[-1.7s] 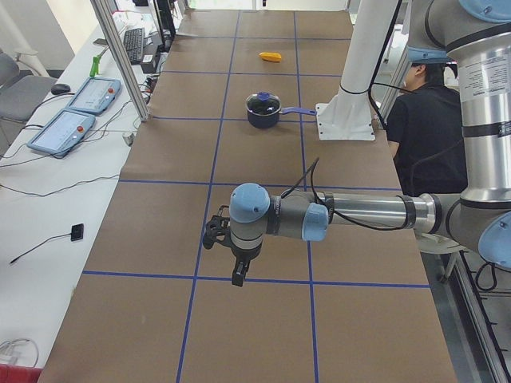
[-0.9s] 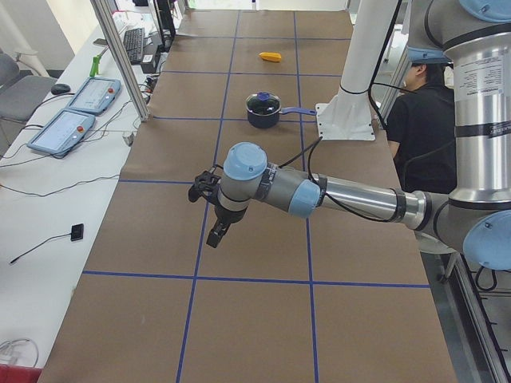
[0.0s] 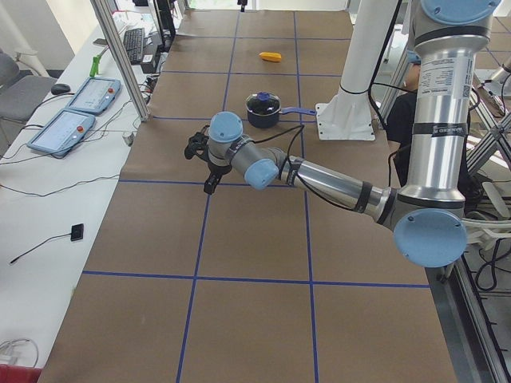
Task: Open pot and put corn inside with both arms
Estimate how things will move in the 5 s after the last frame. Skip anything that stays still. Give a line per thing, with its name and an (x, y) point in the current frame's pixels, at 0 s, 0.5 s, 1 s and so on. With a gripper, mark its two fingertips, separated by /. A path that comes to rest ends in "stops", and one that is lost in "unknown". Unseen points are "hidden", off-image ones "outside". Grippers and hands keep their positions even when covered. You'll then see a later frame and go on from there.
glass lid with blue knob: (263, 103) (263, 103) (263, 103) (263, 103) (263, 103) (263, 103) (263, 103) (263, 103) (266, 104) (267, 113) (267, 150)
robot's left gripper: (212, 191)/(224, 171) (220, 160)/(225, 142) (241, 125)/(243, 111) (260, 104)/(262, 91) (260, 100)/(264, 88) (260, 103)/(264, 92) (261, 104)/(264, 93) (262, 103)/(264, 95) (267, 95)/(269, 87) (262, 112)/(266, 103) (254, 148)/(261, 140)

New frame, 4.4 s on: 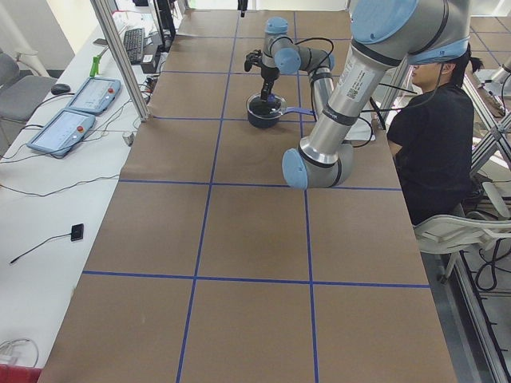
glass lid with blue knob: (267, 105) (267, 142) (267, 179) (265, 201) (262, 212) (260, 223) stops
robot's left gripper: (264, 106)/(268, 98) (254, 141)/(260, 132) (261, 180)/(269, 170) (259, 209)/(267, 199) (256, 222)/(264, 211) (255, 222)/(263, 211) (248, 222)/(260, 205) (235, 254)/(244, 229) (240, 283)/(247, 254) stops
robot's right gripper: (245, 20)/(242, 14) (245, 21)/(242, 15) (245, 21)/(242, 15) (245, 21)/(242, 15) (245, 21)/(242, 15) (245, 21)/(242, 15) (245, 21)/(242, 15) (245, 21)/(242, 15) (244, 28)/(243, 22) (257, 44)/(257, 37) (268, 56)/(269, 48)

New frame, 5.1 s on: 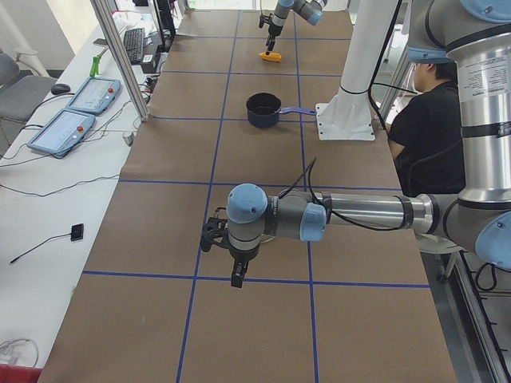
yellow corn cob: (271, 57) (271, 57) (264, 63) (256, 70) (252, 80) (259, 101) (263, 113) stops
robot's right gripper: (269, 57)/(269, 49) (269, 62)/(269, 56) (268, 62)/(268, 59) (254, 70)/(254, 67) (246, 86)/(247, 82) (254, 103)/(256, 98) (249, 100)/(253, 93) (224, 72)/(227, 63) (219, 37)/(218, 29) (244, 23)/(242, 16) (255, 19)/(254, 12)

